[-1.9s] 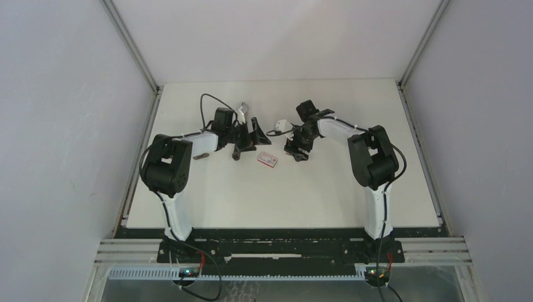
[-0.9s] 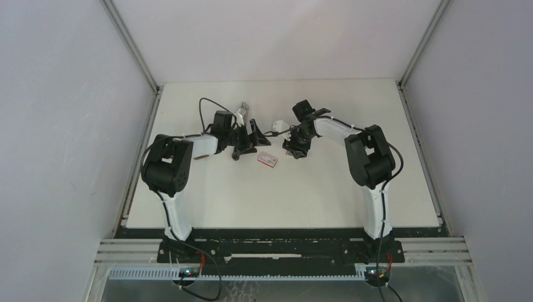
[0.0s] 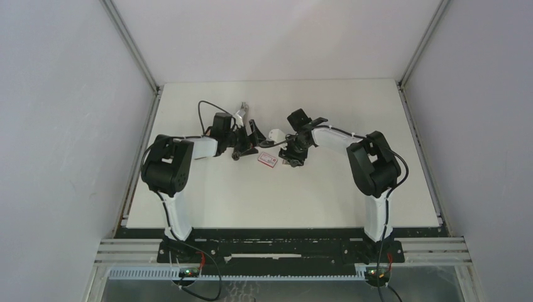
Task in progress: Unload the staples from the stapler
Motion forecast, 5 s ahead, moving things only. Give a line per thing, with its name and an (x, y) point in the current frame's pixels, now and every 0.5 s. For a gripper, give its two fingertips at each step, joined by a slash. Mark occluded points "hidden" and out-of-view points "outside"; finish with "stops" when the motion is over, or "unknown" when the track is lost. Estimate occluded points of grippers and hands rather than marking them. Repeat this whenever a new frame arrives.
robot's right gripper: (292, 166)/(294, 158) (286, 173)/(287, 165) (282, 173)/(284, 166) (284, 172)/(287, 165) (283, 170)/(286, 164) (284, 169)/(287, 163) (283, 168)/(286, 163) (283, 169)/(286, 163) (282, 170)/(285, 164) (282, 168)/(285, 162) (286, 165)/(291, 152)

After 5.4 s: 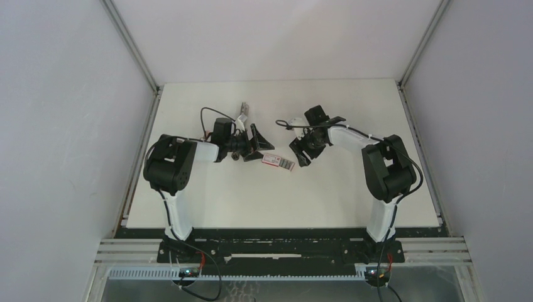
small inner tray of staples: (286, 164) (286, 165) (286, 165) (284, 165) (282, 164) (279, 163) (276, 162) stops
robot's right gripper: (300, 165)/(308, 156) (299, 166)/(309, 156) (295, 164)/(305, 155) (295, 164)/(305, 156) (294, 166)/(304, 158) (286, 165)/(295, 156) (282, 162)/(291, 154) (287, 167)/(296, 162) (285, 168)/(297, 164) (283, 169)/(294, 166) (281, 168)/(291, 169)

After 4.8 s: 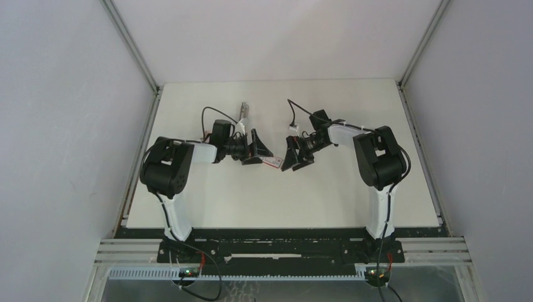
robot's right gripper: (282, 169)/(292, 169) (280, 167)/(290, 168) (283, 161)/(294, 163) (281, 158)/(290, 162) (278, 158)/(287, 163) (277, 158)/(286, 163) (283, 153)/(292, 159) (294, 145)/(304, 149) (296, 144)/(306, 147) stops

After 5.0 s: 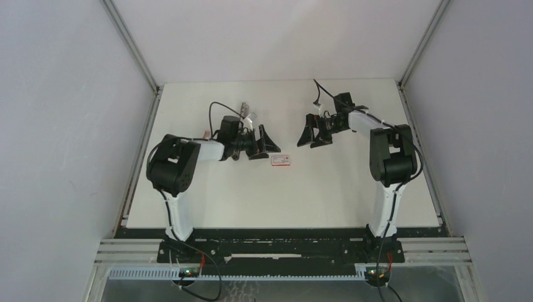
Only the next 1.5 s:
robot's left gripper: (269, 155)/(280, 150) (233, 123)/(249, 128) (177, 136)/(203, 142) (164, 159)/(191, 163)
robot's right gripper: (298, 145)/(310, 146) (327, 132)/(347, 124) (361, 142)/(390, 137) (366, 155)/(396, 152)

